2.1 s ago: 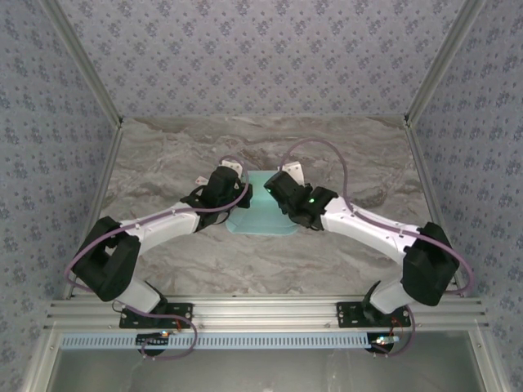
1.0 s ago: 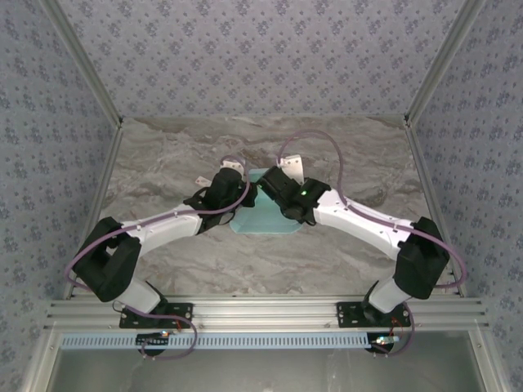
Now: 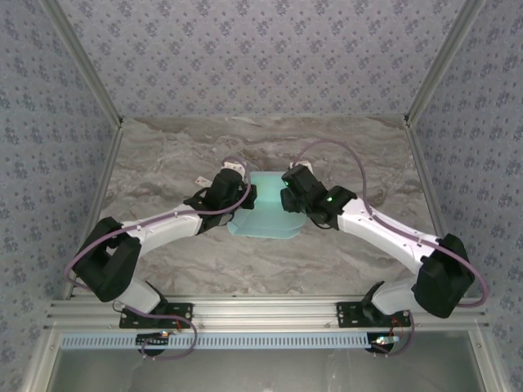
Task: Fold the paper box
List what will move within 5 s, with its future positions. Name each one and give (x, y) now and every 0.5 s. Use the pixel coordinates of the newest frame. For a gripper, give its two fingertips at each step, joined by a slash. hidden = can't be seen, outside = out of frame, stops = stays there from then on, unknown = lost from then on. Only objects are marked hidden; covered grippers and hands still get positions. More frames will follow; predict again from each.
robot's right gripper: (288, 195)/(304, 193) (290, 195)/(311, 191) (312, 196)/(327, 195) (300, 199)/(307, 197) (294, 196)/(302, 194) (298, 190)/(302, 190) (300, 187)/(302, 187) (295, 182)/(307, 180) (292, 186)/(309, 184) (318, 188)/(334, 186) (303, 197)/(311, 195)

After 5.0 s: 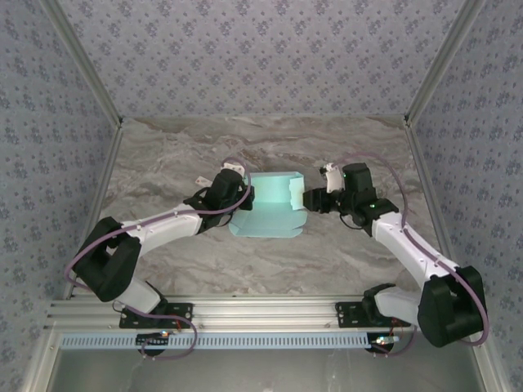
robot's right gripper: (302, 197)/(310, 195) (292, 196)/(301, 193) (293, 192)/(298, 190) (296, 189)/(298, 189) (298, 188)/(300, 188) (298, 189)/(303, 189) (300, 189)/(303, 189) (302, 187)/(303, 187) (302, 187)/(304, 187) (298, 189)/(307, 188) (285, 190)/(302, 187)

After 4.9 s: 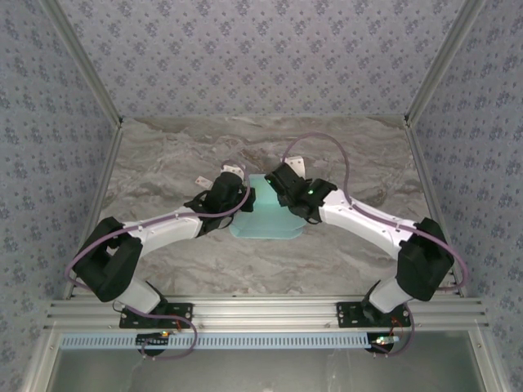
mint green paper box: (268, 206) (265, 210) (261, 215) (266, 212) (266, 212) (266, 213) (267, 214) (269, 213) (274, 211) stops
robot's left gripper: (251, 191)/(252, 191) (248, 196)/(249, 196) (244, 209)/(246, 210) (251, 183)/(263, 187) (215, 172)/(230, 174) (205, 205)/(221, 204) (199, 204)/(216, 202) (224, 217)/(237, 215) (246, 197)/(258, 196) (263, 174)/(275, 173) (228, 171)/(241, 169)
robot's right gripper: (287, 189)/(303, 187) (303, 177)/(322, 176) (313, 198)/(331, 197) (312, 206)/(330, 205) (304, 220)/(320, 219) (283, 235)/(298, 232) (274, 235)/(288, 232) (293, 219)/(307, 220) (304, 217)/(316, 220) (299, 223)/(310, 224) (278, 237)/(289, 237)

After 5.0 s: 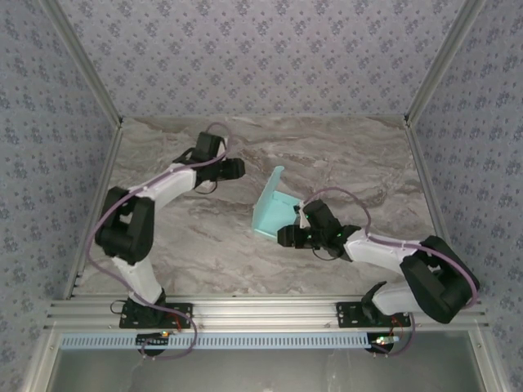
mint green paper box: (276, 209) (265, 204) (263, 203) (264, 203) (265, 203) (266, 203) (268, 204) stops
robot's left gripper: (229, 171)/(242, 169) (196, 202)/(211, 197) (194, 207)/(210, 202) (195, 207)/(211, 202) (195, 206)/(211, 201) (195, 206)/(211, 201) (195, 206)/(211, 202) (194, 206)/(210, 202) (191, 192)/(209, 185) (200, 184)/(215, 179) (205, 181)/(217, 178)
robot's right gripper: (278, 237)/(289, 237) (248, 236)/(259, 235) (279, 220)/(292, 218) (286, 217)/(296, 215) (291, 218)/(296, 217) (292, 216)/(294, 216) (295, 218)/(300, 216) (292, 215)/(303, 212) (285, 207)/(301, 203) (289, 211)/(306, 206) (291, 211)/(308, 206)

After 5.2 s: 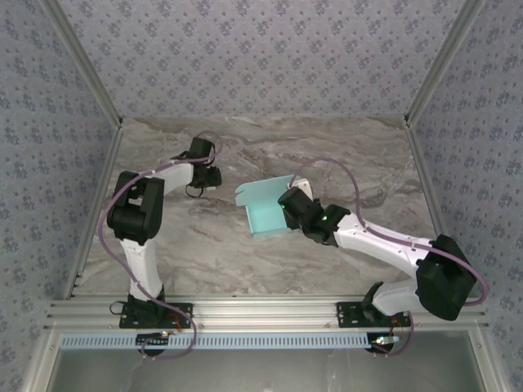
small white printed packet: (207, 184) (206, 184) hidden hidden hidden hidden hidden (271, 219) stops
robot's left gripper: (206, 182)/(216, 180) (204, 184)/(212, 183) (231, 179)/(239, 182) (268, 212)/(274, 219) (271, 210)/(276, 218) (271, 211)/(277, 221) (273, 201)/(281, 212) (224, 193)/(241, 201) (222, 192)/(240, 197) (231, 193)/(244, 198) (237, 197)/(242, 199)
robot's right gripper: (292, 210)/(308, 206) (292, 211)/(308, 206) (295, 203)/(310, 196) (323, 200)/(344, 201) (327, 204)/(349, 205) (327, 206)/(349, 207) (322, 204)/(342, 204) (304, 197)/(322, 189) (299, 192)/(310, 182) (297, 189)/(303, 183) (296, 187)/(298, 185)

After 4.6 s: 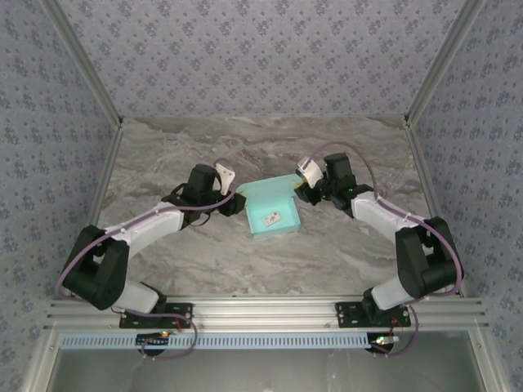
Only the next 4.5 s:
mint green paper box: (271, 205) (270, 203) (270, 196) (271, 191) (272, 193) (272, 195) (273, 198) (272, 202) (271, 206) (270, 208)
small white printed packet: (271, 219) (270, 216) (270, 210) (269, 206) (269, 208) (269, 211) (268, 214) (267, 217) stops
robot's left gripper: (233, 195)/(244, 199) (238, 197)/(241, 198) (242, 193)/(244, 193) (244, 183)/(244, 183) (248, 180)/(248, 180) (248, 189)/(248, 189) (247, 195)/(247, 195) (246, 201)/(246, 201) (244, 204)/(245, 204) (235, 210)/(242, 210)
robot's right gripper: (296, 188)/(301, 183) (296, 187)/(298, 185) (295, 182)/(296, 181) (294, 177)/(295, 177) (294, 175)/(295, 175) (294, 183)/(294, 183) (293, 189)/(294, 189) (292, 199)/(293, 199) (292, 204)/(294, 204) (295, 205)/(296, 205)

